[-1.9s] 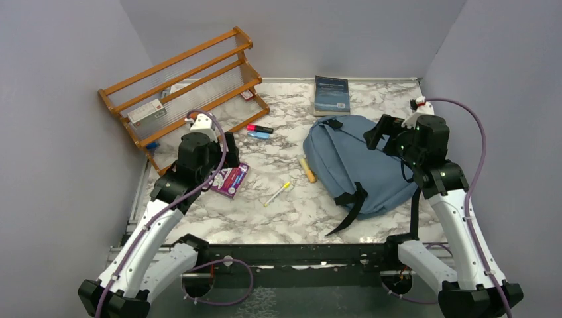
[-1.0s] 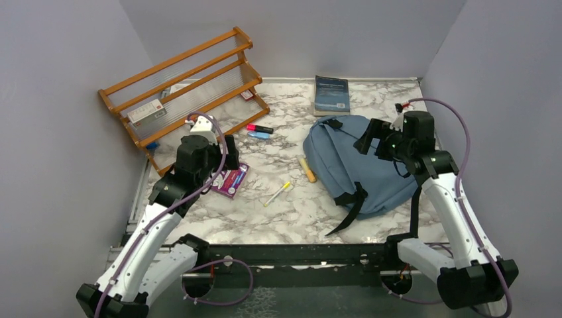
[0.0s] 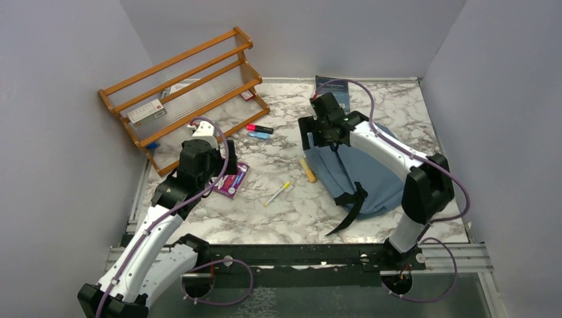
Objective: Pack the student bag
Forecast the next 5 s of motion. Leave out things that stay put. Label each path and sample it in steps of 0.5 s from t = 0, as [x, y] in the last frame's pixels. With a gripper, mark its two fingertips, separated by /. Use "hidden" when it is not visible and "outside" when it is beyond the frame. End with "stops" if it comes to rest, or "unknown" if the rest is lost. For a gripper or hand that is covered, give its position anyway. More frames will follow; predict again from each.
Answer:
blue backpack: [361, 166] [361, 166] [362, 166] [365, 166] [354, 160] [323, 157] [308, 151] [300, 143] [317, 156] [334, 169] [340, 175]
orange highlighter: [307, 170] [307, 170] [307, 170] [307, 170] [307, 170] [300, 170] hidden hidden hidden [290, 165] [285, 163]
robot's left gripper: [208, 157]/[236, 157] [208, 156]/[235, 157] [206, 156]/[234, 156] [203, 157]/[231, 155] [223, 145]/[249, 147] [230, 144]/[254, 144] [227, 143]/[252, 144] [223, 149]/[247, 149] [234, 152]/[257, 152] [250, 146]/[271, 147] [253, 148]/[273, 148]
robot's right gripper: [304, 146]/[327, 141] [303, 141]/[323, 136] [318, 142]/[321, 141] [335, 138]/[335, 138] [344, 135]/[344, 135] [331, 132]/[331, 132] [308, 121]/[308, 121] [301, 115]/[301, 115] [355, 139]/[355, 139] [358, 154]/[360, 154] [371, 162]/[392, 168]

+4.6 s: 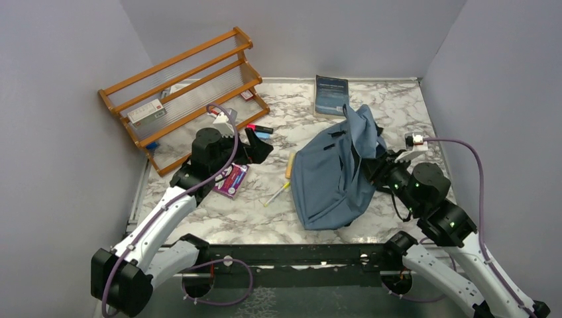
blue backpack: [337, 171] [340, 177] [343, 182] stops
orange highlighter: [290, 165] [284, 163] [278, 161] stops
robot's left gripper: [252, 146]/[273, 147] [253, 149]/[273, 149] [257, 156]/[278, 156] [266, 149]/[289, 151] [275, 145]/[295, 148] [276, 150]/[294, 153] [277, 150]/[294, 154] [278, 150]/[295, 154] [278, 150]/[295, 154] [281, 151]/[292, 153] [292, 151]/[292, 151]
robot's right gripper: [358, 159]/[363, 158] [378, 156]/[399, 163] [361, 156]/[383, 160] [342, 152]/[358, 151] [340, 145]/[352, 144] [334, 139]/[344, 137] [336, 142]/[344, 140] [338, 139]/[345, 137] [343, 138]/[344, 138] [360, 135]/[360, 135] [374, 138]/[374, 138]

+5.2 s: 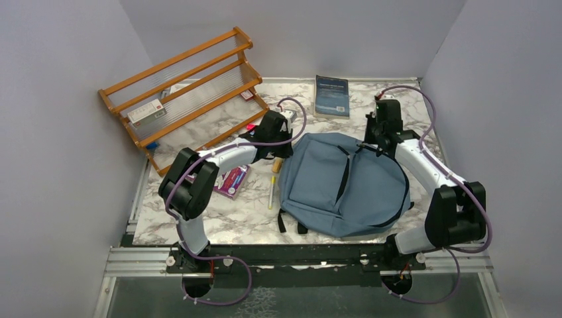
robot's left gripper: [291, 152]/[291, 152] [290, 153]/[290, 153] [291, 154]/[291, 154] [291, 154]/[291, 154] [291, 154]/[291, 154] [291, 154]/[291, 154] [292, 153]/[292, 153] [292, 153]/[292, 153] [290, 152]/[291, 152] [306, 138]/[323, 146] [334, 160]/[350, 168]
robot's right gripper: [368, 135]/[368, 135] [339, 136]/[344, 136] [349, 144]/[356, 147] [350, 148]/[356, 154] [351, 150]/[357, 156] [353, 153]/[353, 154] [367, 144]/[367, 144] [382, 150]/[382, 150] [390, 158]/[390, 158] [383, 154]/[383, 154] [379, 152]/[379, 152]

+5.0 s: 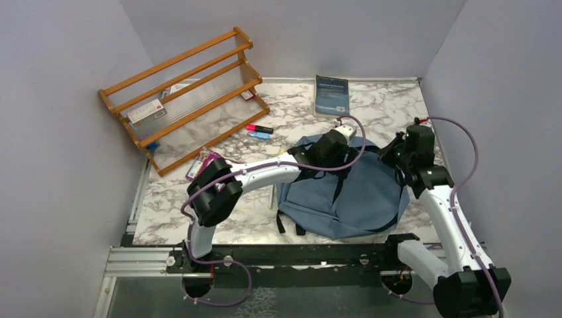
blue backpack: [343, 186] [344, 183] [345, 176] [361, 153] [360, 130] [334, 123] [326, 134] stops
robot's left gripper: [333, 160]/[349, 169] [340, 166]/[345, 168] [351, 154]/[351, 154] [369, 122]/[369, 122] [370, 96]/[370, 96] [340, 96]/[340, 96] [326, 120]/[337, 126] [325, 143]/[337, 153] [321, 158]/[333, 170] [320, 155]/[334, 172] [318, 171]/[326, 183]
robot's right gripper: [380, 151]/[380, 151] [379, 156]/[379, 156] [390, 154]/[390, 154] [408, 122]/[408, 122] [403, 100]/[403, 100] [371, 142]/[371, 142] [365, 159]/[365, 159] [361, 153]/[361, 153] stops

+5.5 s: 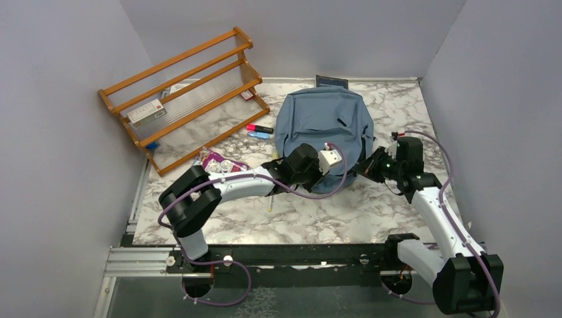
robot's left gripper: [322, 180]/[322, 180] [324, 185]/[324, 185] [322, 184]/[322, 184] [320, 186]/[320, 186] [320, 187]/[320, 187] [319, 187]/[319, 187] [316, 174]/[325, 186] [338, 154]/[351, 170] [351, 159]/[362, 175] [354, 165]/[361, 174] [356, 167]/[357, 169]
robot's right gripper: [353, 169]/[353, 169] [345, 175]/[345, 175] [358, 165]/[369, 171] [360, 162]/[375, 172] [358, 151]/[371, 160] [358, 158]/[363, 161] [358, 160]/[358, 160] [354, 159]/[354, 159] stops

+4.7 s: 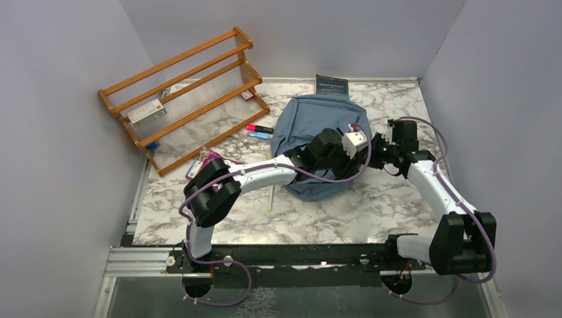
robot's left gripper: [355, 166]/[359, 172] [356, 167]/[357, 169] [354, 167]/[354, 167] [351, 160]/[360, 171] [355, 164]/[361, 173] [358, 168]/[359, 169] [355, 170]/[355, 170] [339, 178]/[339, 178] [308, 174]/[308, 174] [293, 173]/[293, 173] [292, 170]/[292, 170]
robot's right gripper: [353, 158]/[353, 158] [353, 160]/[353, 160] [353, 160]/[353, 160] [353, 161]/[353, 161] [353, 161]/[353, 161] [354, 161]/[354, 161] [354, 161]/[354, 161] [354, 162]/[354, 162] [359, 157]/[359, 157] [363, 147]/[369, 150] [347, 155]/[355, 156]

